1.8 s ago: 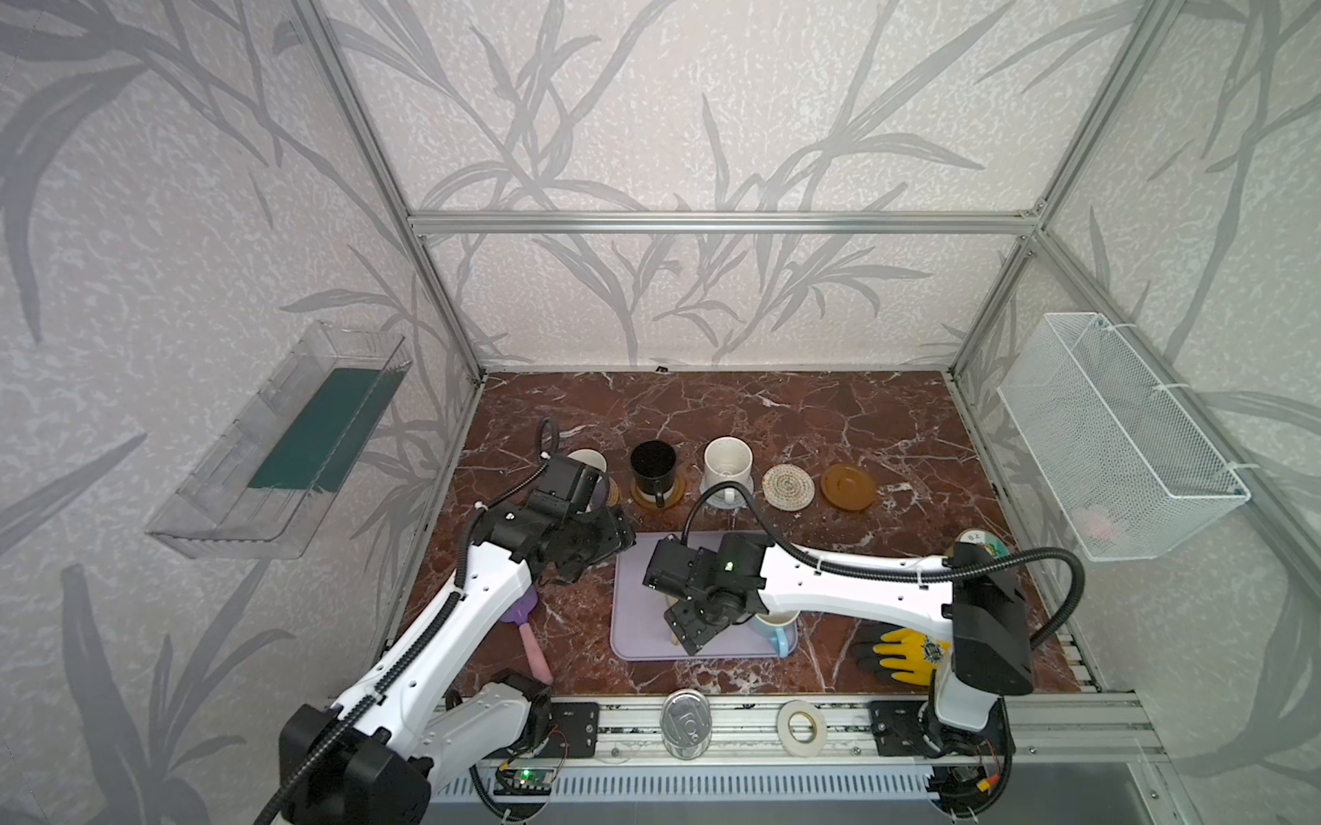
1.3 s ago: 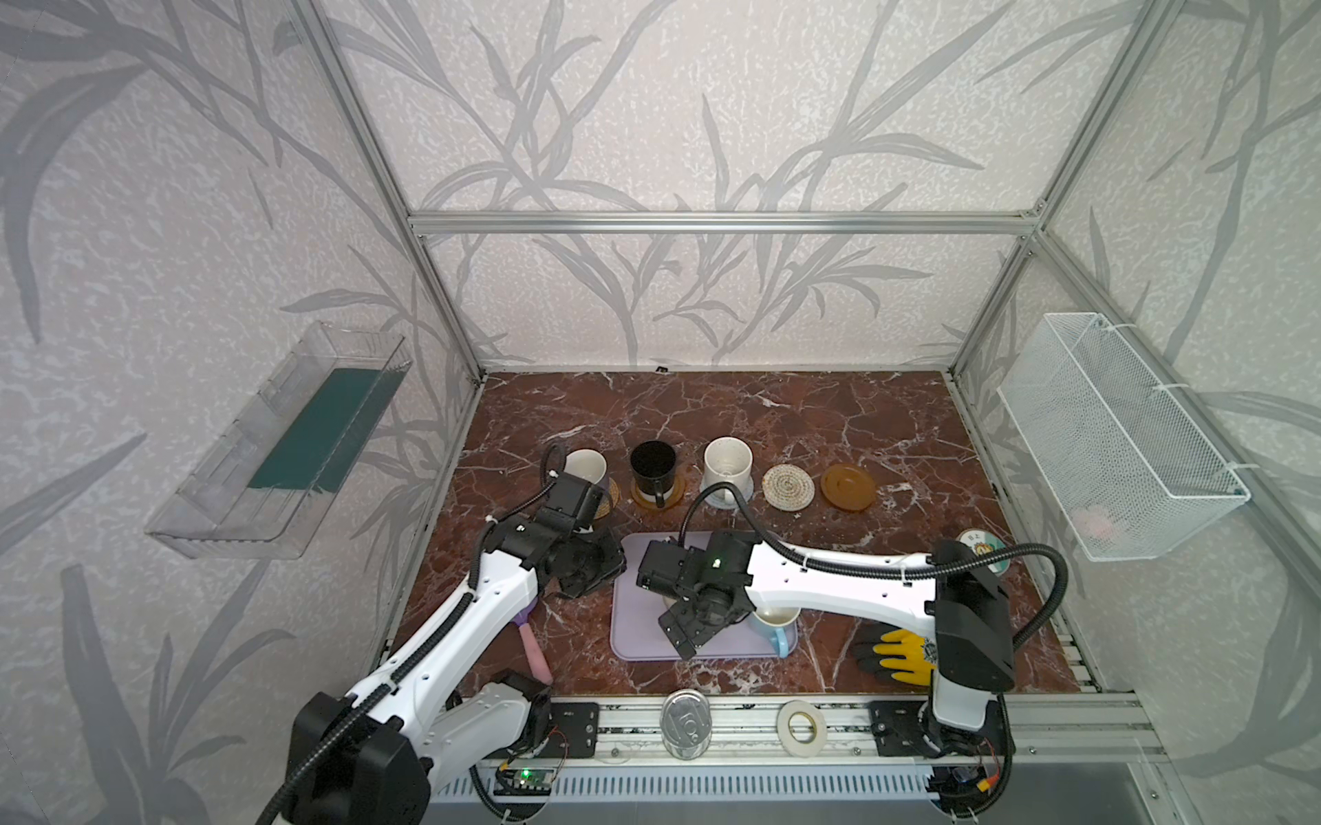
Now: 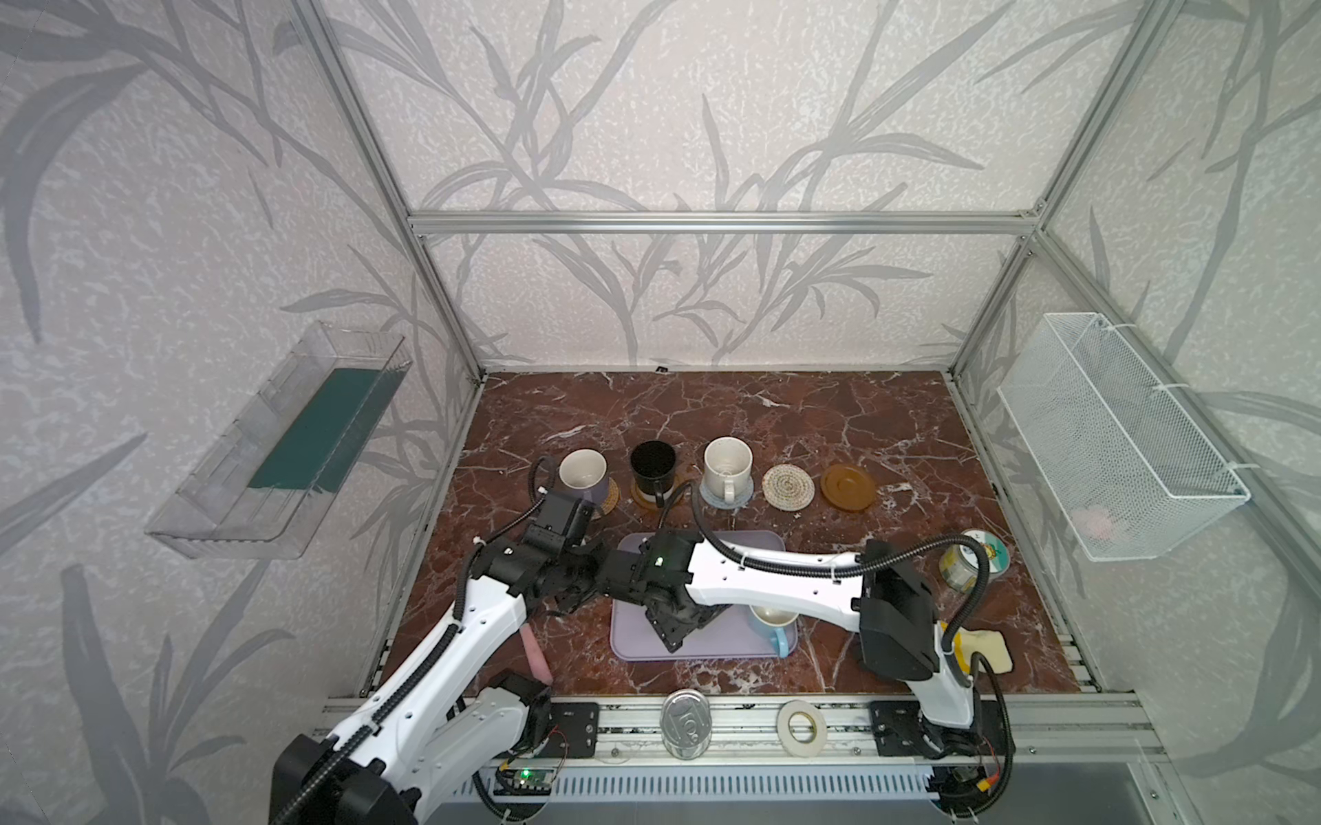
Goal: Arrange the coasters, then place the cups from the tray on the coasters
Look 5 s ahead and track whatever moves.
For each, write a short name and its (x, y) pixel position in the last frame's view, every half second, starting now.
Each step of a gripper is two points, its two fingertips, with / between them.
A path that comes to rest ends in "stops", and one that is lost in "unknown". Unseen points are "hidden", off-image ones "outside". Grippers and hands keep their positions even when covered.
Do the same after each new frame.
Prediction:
beige ceramic mug: hidden hidden hidden hidden hidden hidden hidden (670, 545) (714, 500) (782, 466) (795, 464)
robot's left gripper: (609, 581)/(619, 574) (606, 577)/(615, 570) (603, 580)/(613, 573) (603, 582)/(612, 575) (603, 580)/(613, 573) (604, 576)/(614, 569) (605, 571)/(615, 564) (598, 540)/(639, 510) (615, 505)/(654, 477) (652, 490)/(696, 470) (674, 480)/(720, 461)
robot's right gripper: (680, 628)/(719, 599) (685, 630)/(719, 607) (683, 617)/(709, 601) (704, 622)/(722, 611) (706, 619)/(720, 609) (706, 615)/(714, 610) (699, 613)/(708, 607) (701, 592)/(710, 586) (734, 553)/(743, 548) (794, 515)/(803, 514) (808, 511)/(817, 510)

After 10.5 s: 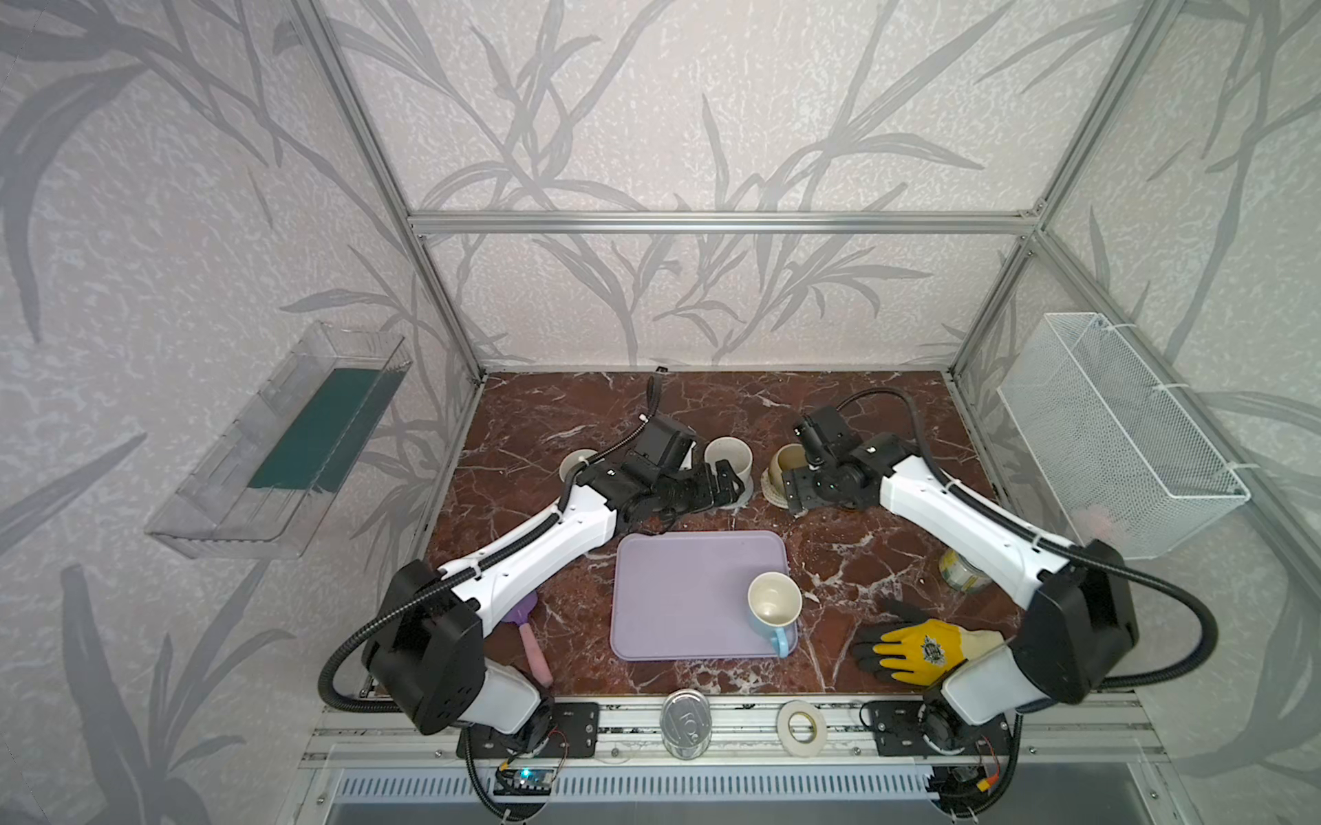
light blue mug: (774, 608) (774, 608) (774, 608) (774, 608) (774, 608) (774, 606) (774, 602) (772, 600) (773, 592) (773, 583) (779, 569)
robot's left gripper: (698, 503)/(744, 489) (714, 505)/(758, 499) (689, 541)/(735, 534) (683, 551)/(728, 540) (681, 552)/(725, 540) (681, 552)/(725, 539) (682, 550)/(726, 537) (681, 546)/(725, 533) (676, 537)/(720, 524) (674, 533)/(719, 521) (675, 526)/(720, 513)
robot's right gripper: (792, 494)/(840, 485) (807, 519)/(860, 508) (771, 627)/(817, 592) (767, 650)/(809, 621) (774, 643)/(800, 627) (780, 639)/(795, 630) (783, 636)/(792, 631) (782, 635)/(791, 630) (782, 630)/(790, 624) (784, 622)/(792, 617) (791, 598)/(799, 594)

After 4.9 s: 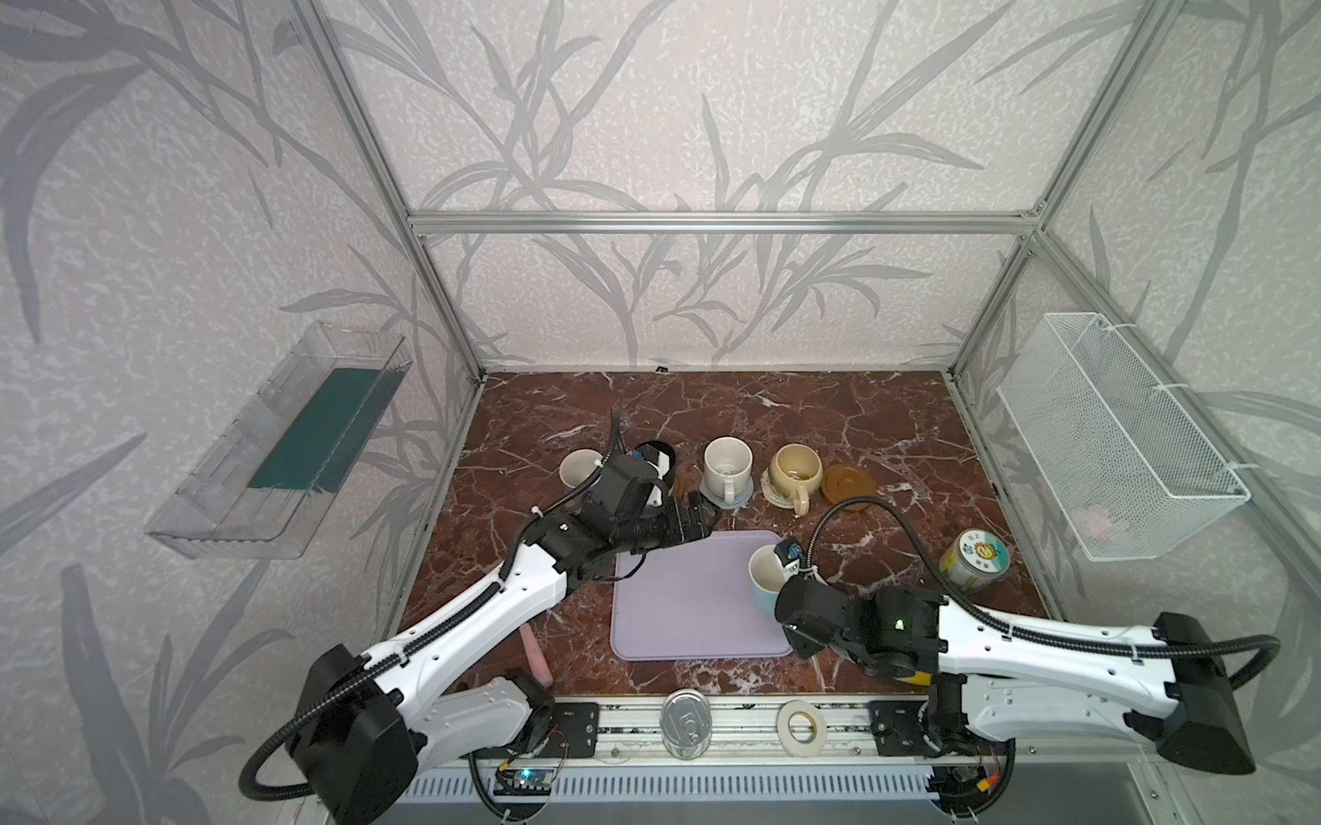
light blue mug: (774, 577) (791, 541) (813, 503) (840, 467) (853, 447) (858, 442) (856, 450) (855, 460) (857, 470) stops
robot's left gripper: (676, 526)/(720, 514) (682, 512)/(727, 499) (702, 488)/(746, 474) (720, 471)/(765, 457) (739, 457)/(784, 444) (752, 450)/(796, 438) (759, 445)/(802, 432) (761, 443)/(803, 430) (761, 447)/(803, 433) stops
robot's right gripper: (788, 607)/(795, 603) (801, 571)/(809, 568) (823, 532)/(832, 529) (846, 492)/(854, 490) (859, 470)/(867, 470) (860, 463)/(868, 464) (857, 464)/(865, 464) (857, 480)/(865, 480) (858, 489)/(865, 489) (857, 499)/(875, 498) (854, 499)/(874, 499)

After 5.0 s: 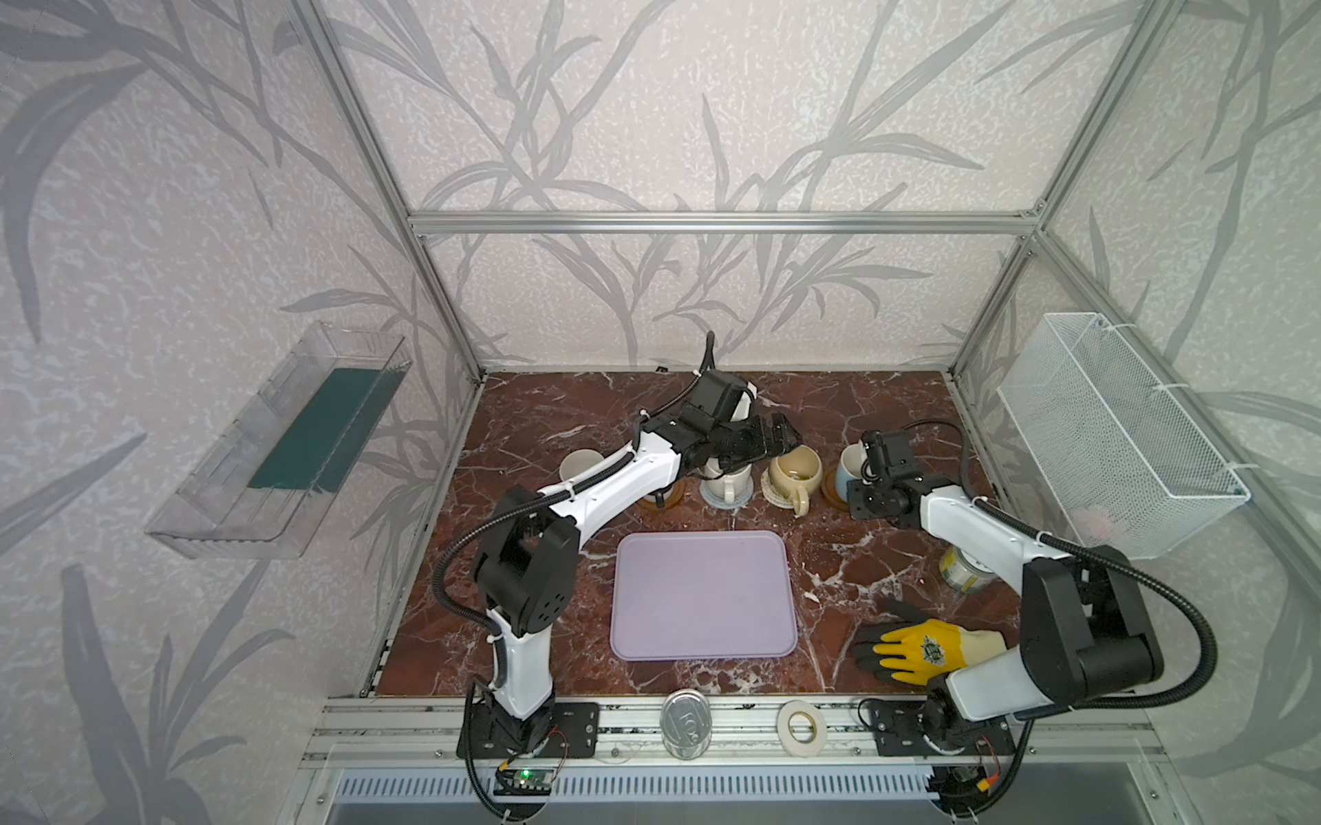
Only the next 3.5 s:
robot's left gripper: (761, 456)/(802, 441) (737, 438)/(782, 427) (629, 465)/(681, 464) (565, 497)/(620, 500) (543, 490)/(598, 489) (516, 495)/(570, 487) stops
robot's right gripper: (854, 499)/(874, 499) (866, 479)/(906, 480) (870, 498)/(926, 505) (872, 526)/(928, 529) (869, 509)/(924, 510) (861, 498)/(915, 494) (859, 490)/(911, 484) (849, 490)/(899, 485)

